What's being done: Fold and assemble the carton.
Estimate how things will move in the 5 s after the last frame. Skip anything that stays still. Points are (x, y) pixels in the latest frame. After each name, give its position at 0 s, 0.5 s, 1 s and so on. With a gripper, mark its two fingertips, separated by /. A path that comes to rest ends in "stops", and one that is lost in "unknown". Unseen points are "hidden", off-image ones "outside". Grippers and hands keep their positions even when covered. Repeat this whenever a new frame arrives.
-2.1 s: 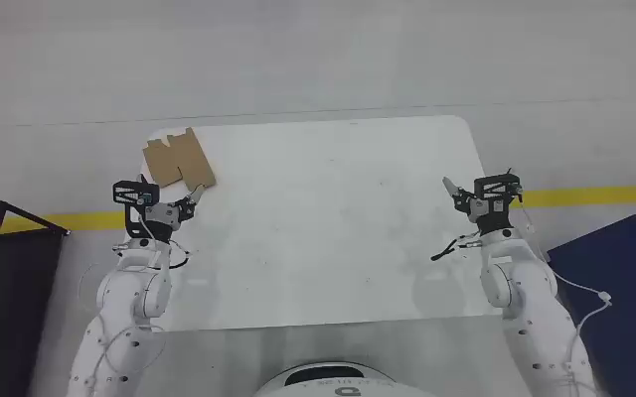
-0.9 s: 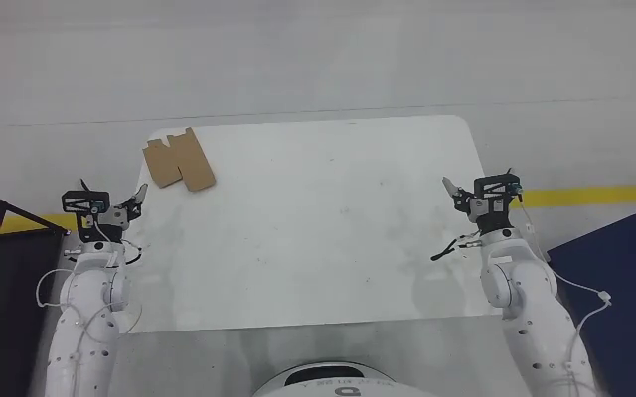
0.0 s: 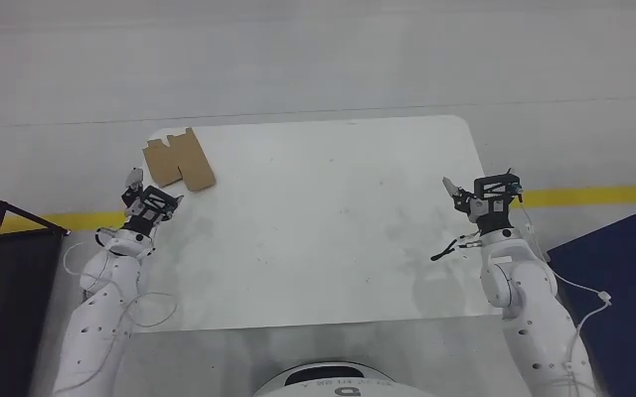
brown cardboard carton: (181, 161) (181, 161) (181, 161) (177, 157) (172, 153) (205, 153) (224, 143) (217, 124) (212, 113) (214, 112) (222, 117)
robot's left gripper: (131, 168)/(183, 197) (146, 165)/(186, 198) (163, 164)/(196, 196) (176, 165)/(197, 186) (179, 172)/(180, 172) (193, 163)/(194, 163) (190, 168)/(190, 168) (198, 154)/(198, 154) (197, 137)/(197, 137) (196, 137)/(196, 137) (202, 141)/(202, 141)

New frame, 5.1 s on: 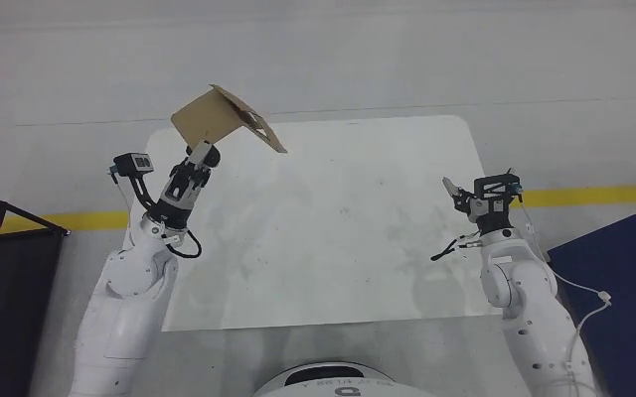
brown cardboard carton: (224, 118) (241, 122) (258, 126) (275, 130) (305, 121) (327, 108) (344, 93) (357, 88) (363, 98) (354, 113) (320, 142)
robot's left gripper: (210, 140)/(209, 140) (242, 134)/(242, 134) (256, 145)/(256, 144) (254, 145)/(254, 145) (249, 145)/(248, 144) (175, 131)/(144, 115) (174, 134)/(142, 117) (174, 134)/(142, 117) (174, 134)/(142, 117) (174, 134)/(143, 117) (218, 174)/(201, 157)
robot's right gripper: (440, 180)/(504, 169) (401, 155)/(465, 142) (357, 161)/(419, 129) (313, 175)/(356, 133) (317, 152)/(318, 151) (347, 149)/(347, 149) (343, 151)/(343, 151) (375, 131)/(374, 131) (369, 135)/(369, 135) (369, 135)/(368, 135) (329, 176)/(328, 176)

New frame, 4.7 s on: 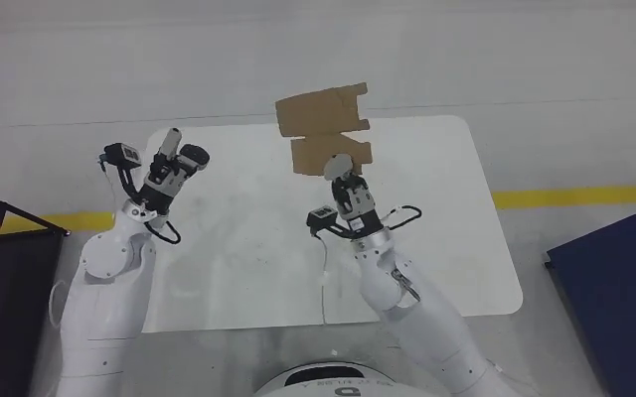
brown cardboard carton: (326, 130) (317, 151) (295, 173) (273, 190) (276, 190) (275, 197) (264, 180) (258, 170) (266, 181) (276, 191) (279, 188)
robot's left gripper: (201, 149)/(176, 130) (215, 167)/(196, 150) (210, 161)/(228, 201) (222, 172)/(244, 224) (232, 184)/(248, 236) (246, 214)/(249, 224) (245, 202)/(245, 202) (256, 196)/(256, 196) (258, 199)/(258, 200) (274, 227)/(274, 228) (277, 233)/(277, 233)
robot's right gripper: (335, 154)/(335, 154) (332, 174)/(331, 174) (322, 181)/(322, 181) (297, 206)/(297, 206) (300, 206)/(299, 207) (299, 207)/(299, 208) (322, 187)/(305, 204) (363, 171)/(321, 196) (366, 169)/(320, 195) (361, 150)/(305, 183) (356, 149)/(299, 188)

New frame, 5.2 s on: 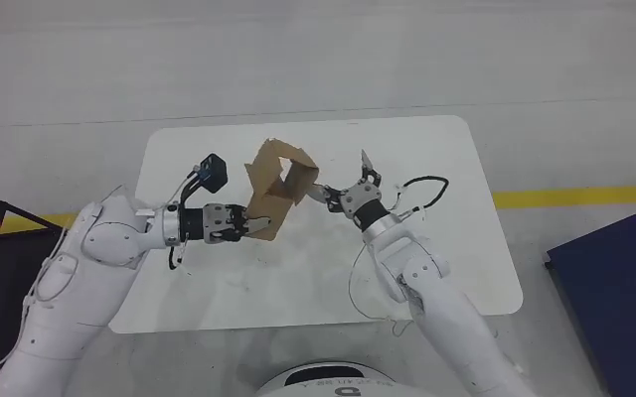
brown cardboard carton: (279, 186) (278, 166) (288, 169) (288, 177) (266, 169) (276, 167) (289, 176) (299, 197) (286, 181) (276, 134) (280, 142)
robot's left gripper: (272, 219)/(272, 220) (263, 197)/(264, 197) (274, 210)/(274, 211) (266, 217)/(266, 217) (263, 210)/(264, 211) (259, 206)/(259, 206) (264, 204)/(264, 205) (270, 216)/(270, 216) (264, 191)/(265, 192) (269, 175)/(269, 176) (265, 168)/(266, 169)
robot's right gripper: (365, 150)/(307, 186) (396, 161)/(342, 180) (358, 172)/(311, 199) (363, 150)/(309, 182) (346, 148)/(291, 186) (343, 152)/(295, 192) (384, 147)/(339, 163) (350, 149)/(316, 170) (355, 136)/(309, 166) (356, 125)/(302, 157) (369, 129)/(312, 159)

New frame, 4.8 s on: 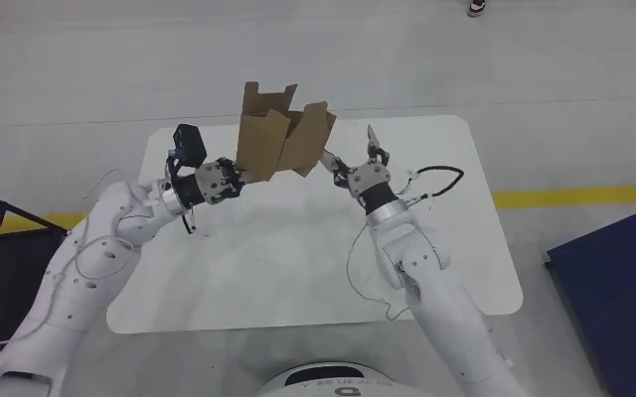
brown cardboard carton: (281, 136) (279, 152) (276, 144) (279, 143) (276, 131) (278, 127) (293, 150) (304, 176) (302, 182) (297, 181) (296, 182)
robot's left gripper: (263, 164)/(263, 164) (267, 167)/(267, 168) (267, 165)/(268, 166) (261, 162)/(261, 163) (264, 155)/(264, 155) (268, 150)/(268, 151) (275, 168)/(275, 169) (271, 171)/(272, 171) (272, 174)/(272, 175) (267, 169)/(267, 170) (265, 168)/(265, 168)
robot's right gripper: (373, 127)/(317, 154) (355, 134)/(300, 166) (348, 134)/(295, 166) (364, 133)/(301, 171) (359, 123)/(339, 168) (365, 116)/(359, 156) (368, 94)/(381, 130) (322, 129)/(374, 138) (311, 158)/(368, 156) (306, 176)/(364, 171) (320, 174)/(373, 174)

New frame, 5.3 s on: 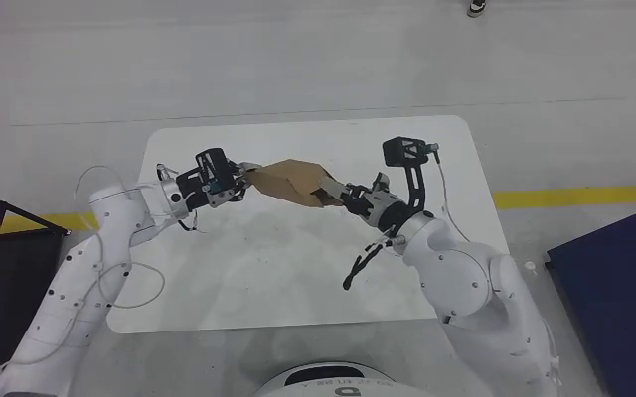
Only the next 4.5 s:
brown cardboard carton: (296, 183) (293, 184) (288, 178) (283, 177) (291, 167) (288, 163) (282, 159) (278, 157) (279, 161) (279, 164)
robot's left gripper: (265, 168)/(265, 168) (261, 167)/(261, 168) (259, 164)/(260, 164) (259, 156)/(260, 157) (264, 156)/(265, 156) (256, 153)/(256, 153) (262, 155)/(262, 155) (269, 158)/(269, 158) stops
robot's right gripper: (320, 182)/(371, 181) (316, 182)/(362, 182) (308, 194)/(351, 191) (280, 204)/(329, 196) (266, 201)/(320, 192) (338, 140)/(366, 164) (340, 123)/(331, 157) (300, 134)/(298, 162) (263, 160)/(288, 167) (255, 165)/(286, 169)

